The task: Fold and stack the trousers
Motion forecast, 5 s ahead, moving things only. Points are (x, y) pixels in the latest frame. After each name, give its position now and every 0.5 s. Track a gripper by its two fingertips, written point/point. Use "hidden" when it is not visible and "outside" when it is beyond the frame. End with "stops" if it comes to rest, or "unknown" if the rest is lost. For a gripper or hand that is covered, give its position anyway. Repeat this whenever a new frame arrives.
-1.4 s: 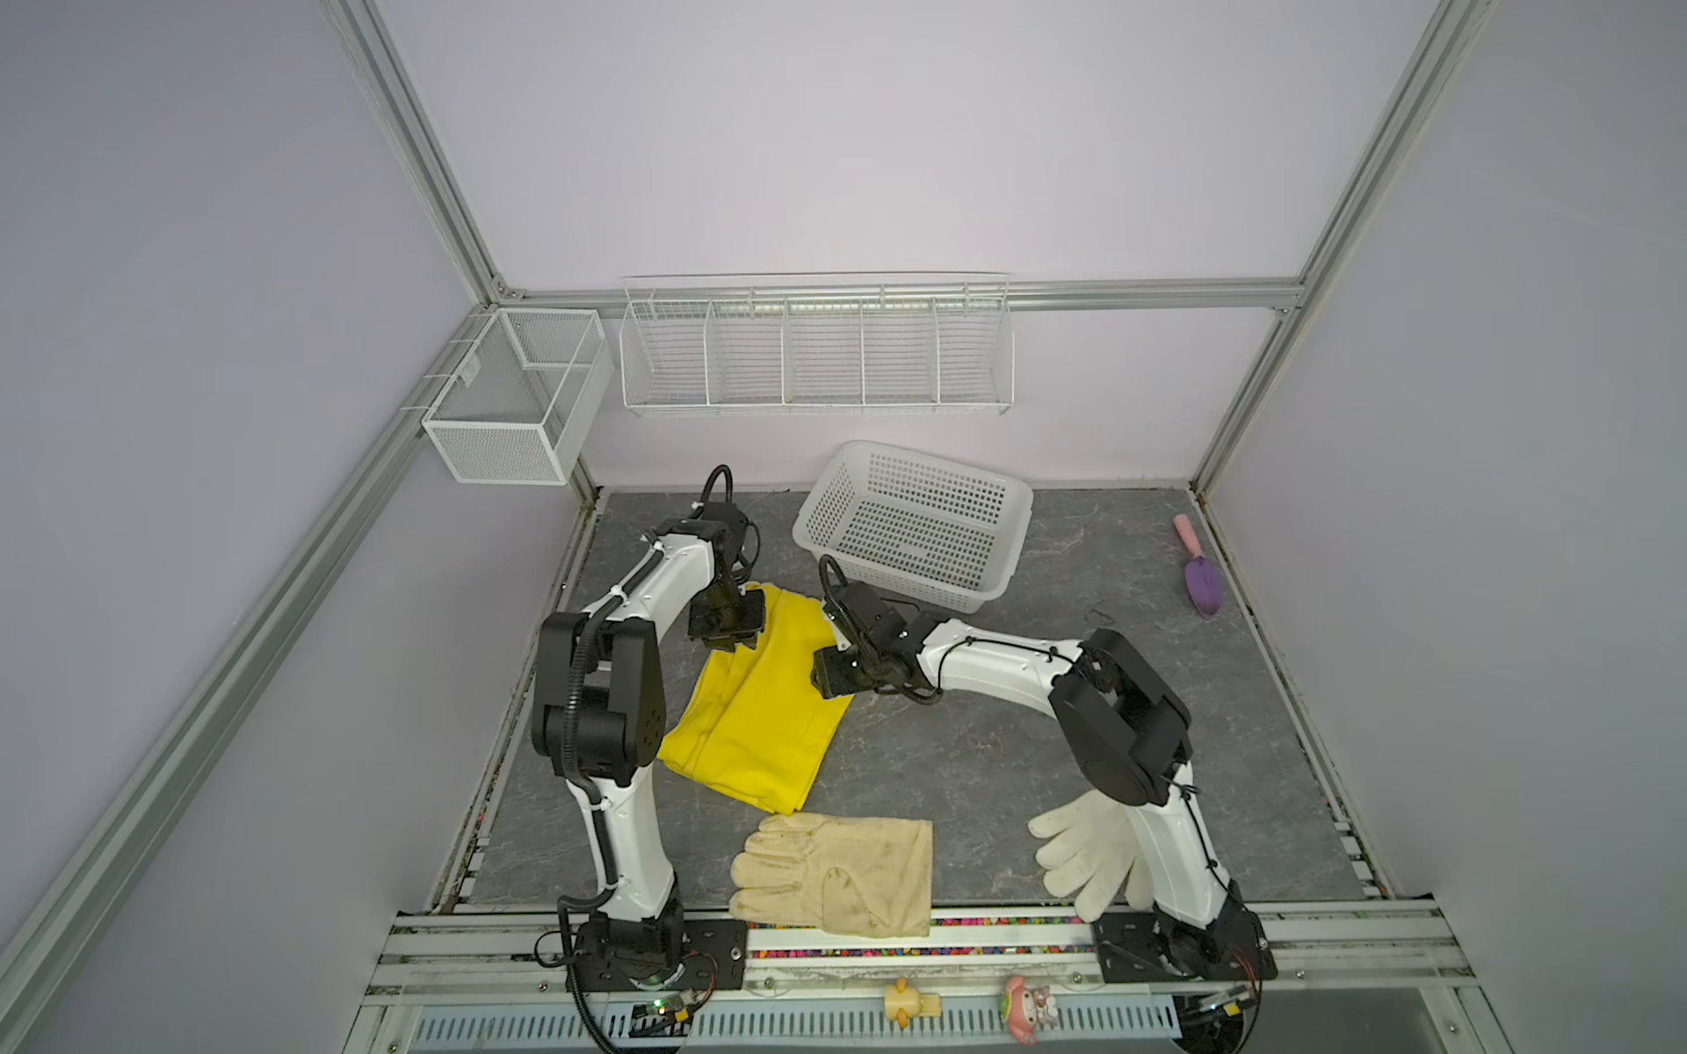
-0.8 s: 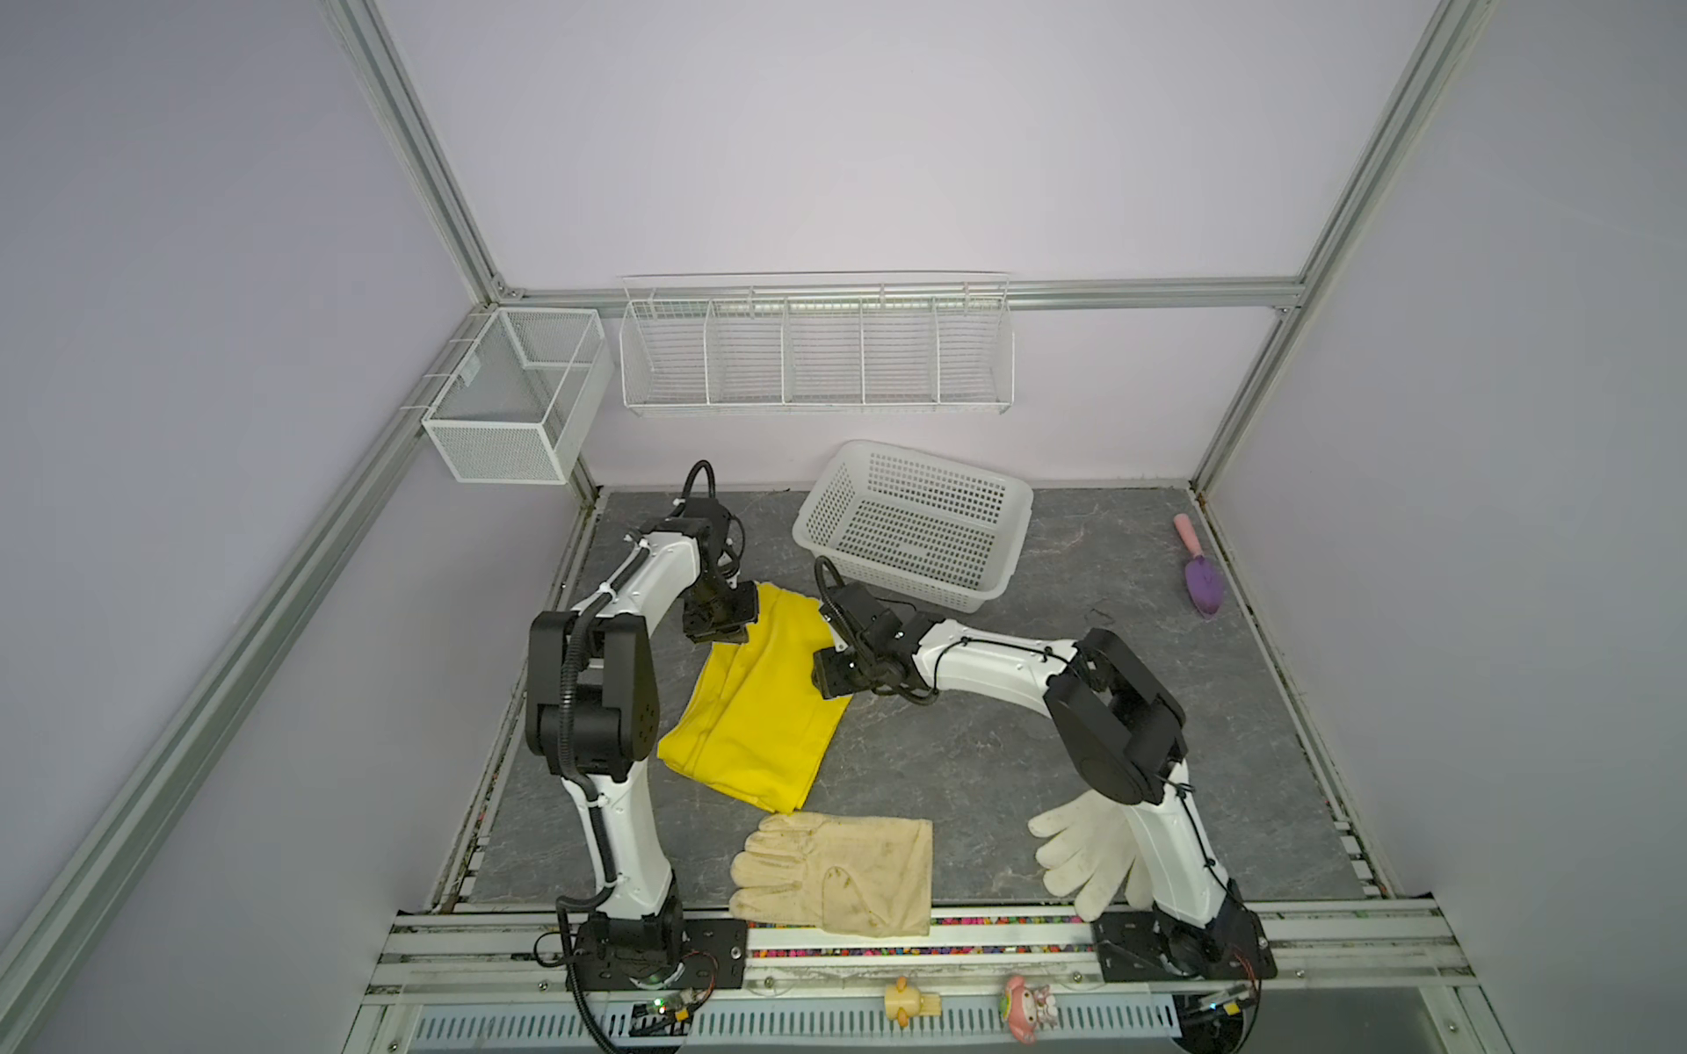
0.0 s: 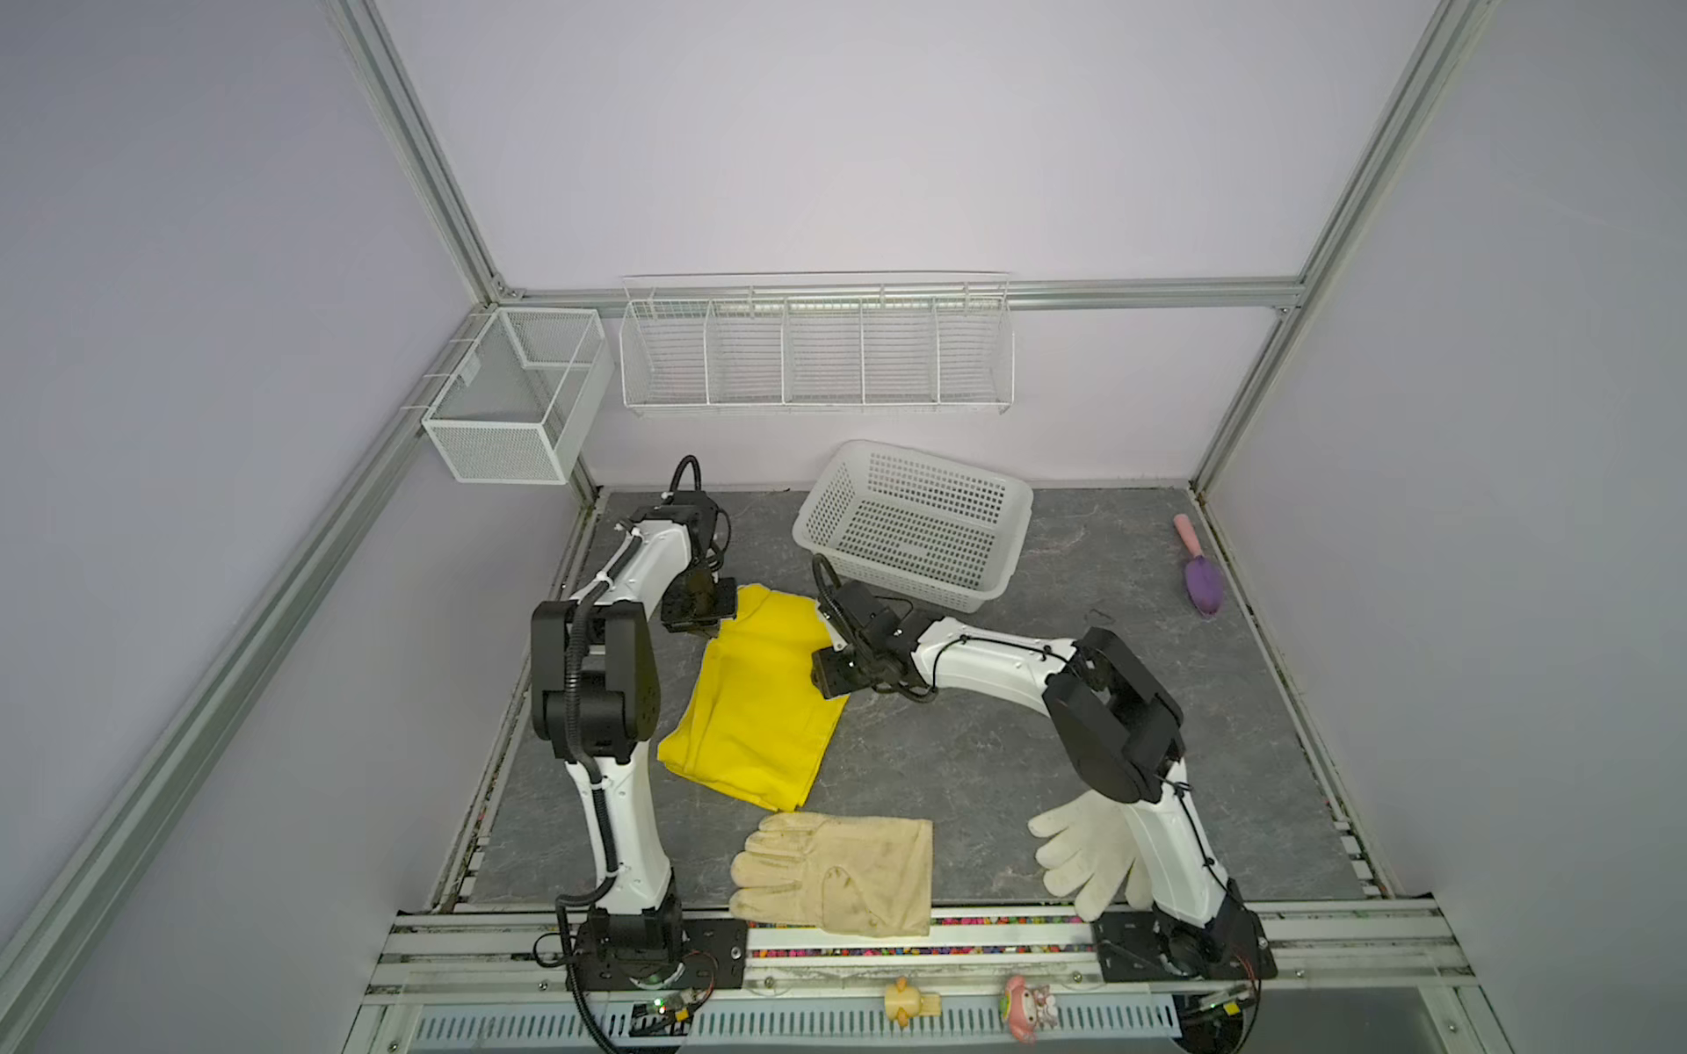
robot's left gripper: (715, 634)/(716, 634) (684, 651)/(713, 646) (689, 719)/(712, 710) (687, 736)/(697, 731) (690, 733)/(690, 733) (649, 707)/(650, 707) (647, 704)/(652, 702) (612, 752)/(633, 728) (662, 769)/(671, 749) (631, 740)/(639, 730) (602, 752)/(635, 722)
robot's right gripper: (812, 680)/(838, 672) (787, 743)/(808, 720) (770, 824)/(781, 782) (768, 811)/(778, 764) (774, 799)/(779, 776) (768, 780)/(769, 774) (753, 804)/(753, 798) (756, 809)/(757, 802) (756, 808)/(757, 802) (745, 805)/(746, 799) (734, 850)/(740, 809)

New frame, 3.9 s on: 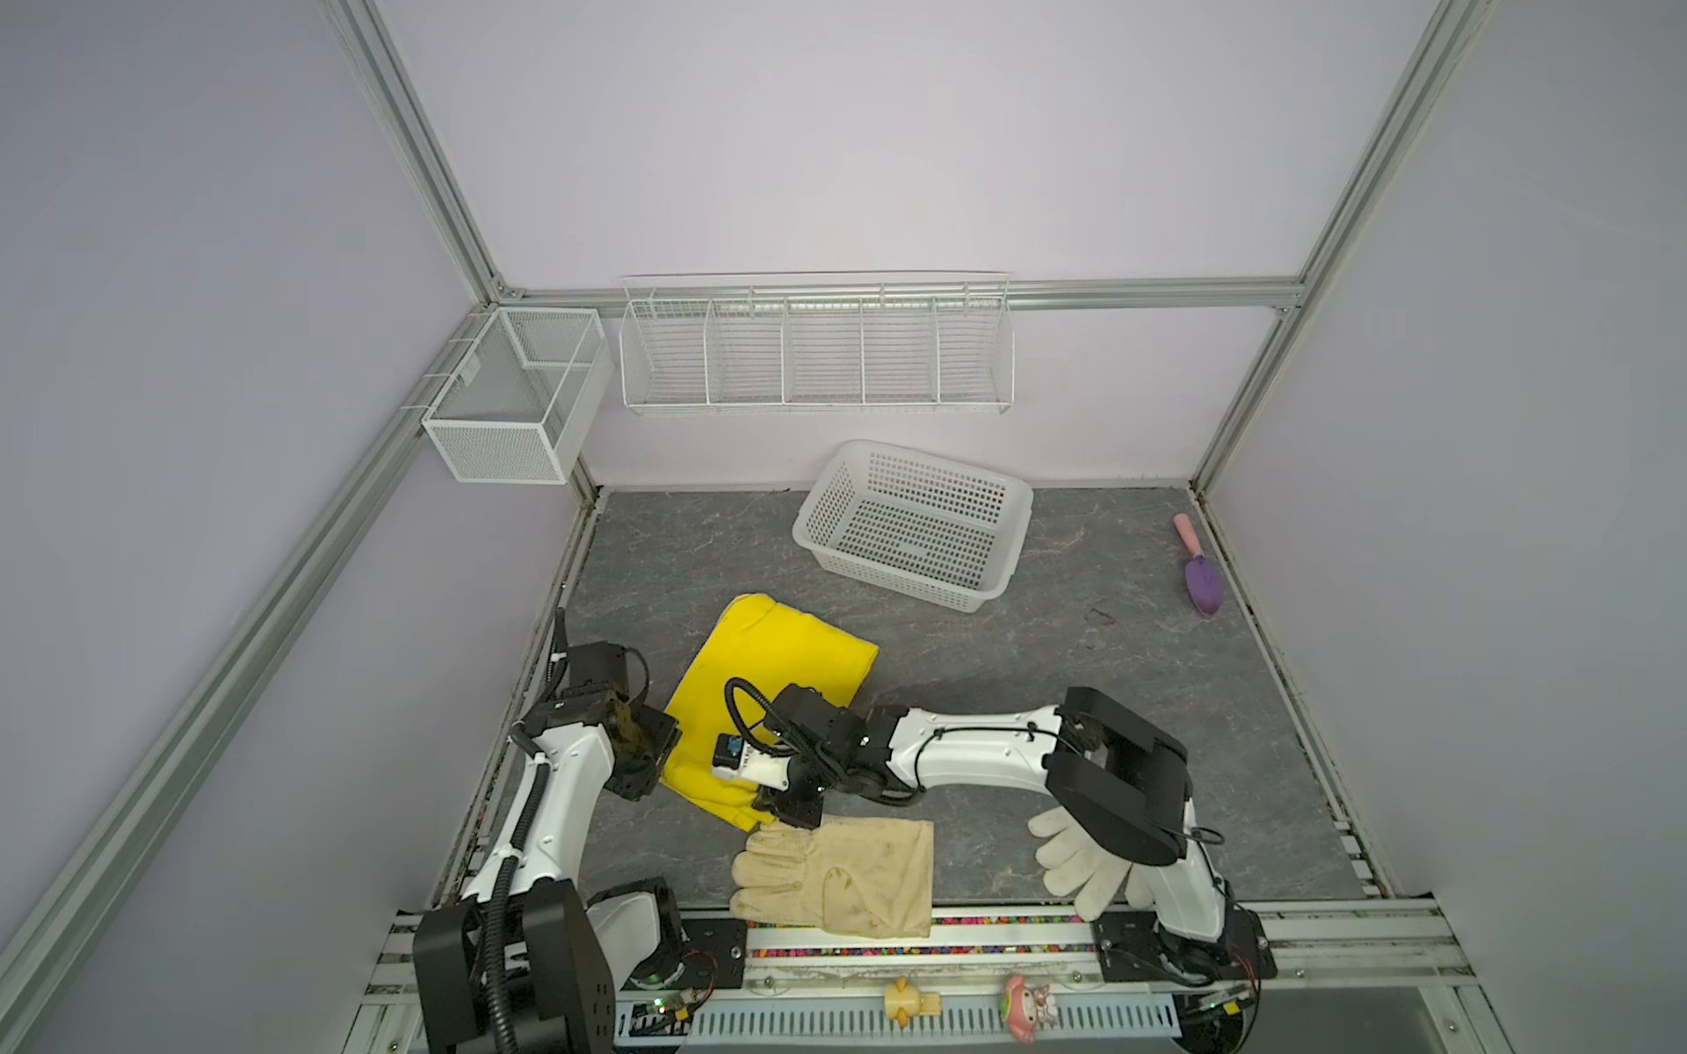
yellow folded trousers: (756, 709) (754, 711) (751, 712) (749, 714) (745, 711) (728, 670) (702, 614) (687, 584) (683, 578) (672, 573) (658, 566)
robot's left gripper: (658, 773)/(671, 747) (640, 746)/(646, 739) (611, 759)/(635, 737) (672, 704)/(718, 685) (735, 715)/(782, 712) (711, 673)/(751, 660) (682, 613)/(716, 595) (667, 579)/(697, 556) (713, 573)/(753, 563) (721, 579)/(750, 572) (703, 559)/(729, 547)
robot's right gripper: (755, 809)/(757, 803) (745, 802)/(746, 796) (735, 850)/(739, 812) (811, 747)/(825, 713) (893, 683)/(929, 654) (920, 661)/(961, 637) (933, 653)/(977, 630) (947, 653)/(992, 632) stops

